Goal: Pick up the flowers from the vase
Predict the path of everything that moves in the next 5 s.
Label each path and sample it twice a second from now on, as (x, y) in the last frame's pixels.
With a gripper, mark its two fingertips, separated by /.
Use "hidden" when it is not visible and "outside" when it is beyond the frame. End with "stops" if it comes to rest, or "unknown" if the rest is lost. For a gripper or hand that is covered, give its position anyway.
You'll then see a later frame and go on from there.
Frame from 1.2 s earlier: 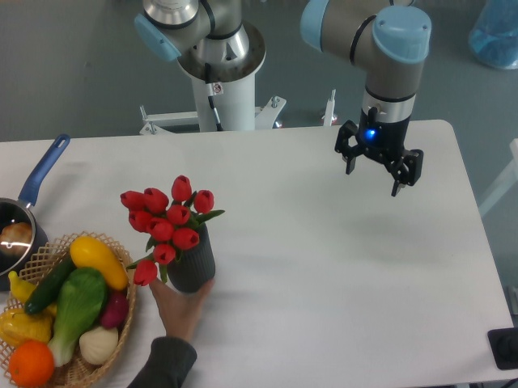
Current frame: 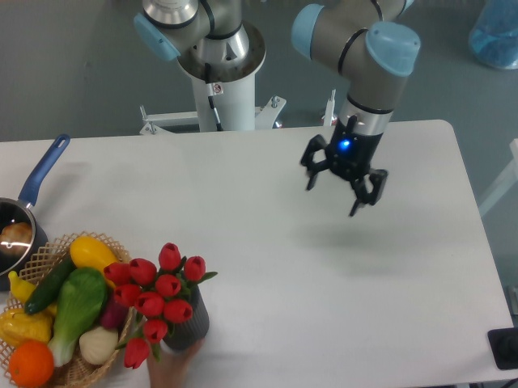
red tulip bouquet: (159, 297) (159, 297) (159, 297) (159, 297) (159, 297) (147, 298) (161, 298) (178, 278) (200, 248) (243, 238) (310, 248)
gripper: (350, 212)/(311, 189) (291, 252)/(248, 221) (252, 280)/(211, 244) (214, 297)/(178, 257) (184, 303)/(155, 265) (163, 284)/(163, 284) (173, 278)/(173, 278) (185, 262)/(185, 262) (201, 224)/(201, 224) (220, 211)/(220, 211) (307, 222)/(307, 222)

